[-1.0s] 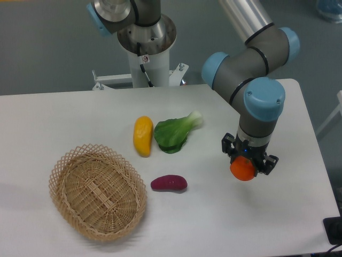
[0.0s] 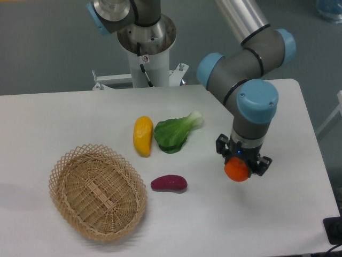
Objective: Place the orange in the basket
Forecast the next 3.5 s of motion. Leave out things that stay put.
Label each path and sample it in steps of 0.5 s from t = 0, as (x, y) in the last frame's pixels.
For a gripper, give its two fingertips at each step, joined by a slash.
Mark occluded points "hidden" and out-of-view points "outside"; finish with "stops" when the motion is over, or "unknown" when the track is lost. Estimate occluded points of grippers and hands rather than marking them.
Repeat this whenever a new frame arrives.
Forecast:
orange: (237, 169) (206, 180) (160, 189) (133, 189) (106, 190) (99, 190) stops
gripper: (245, 172)/(234, 166) (213, 182)/(202, 176) (170, 191)/(160, 184) (121, 195)/(112, 188) (99, 199)/(83, 182) (95, 215)/(73, 199) (181, 201)/(152, 193) (234, 176)/(205, 165)

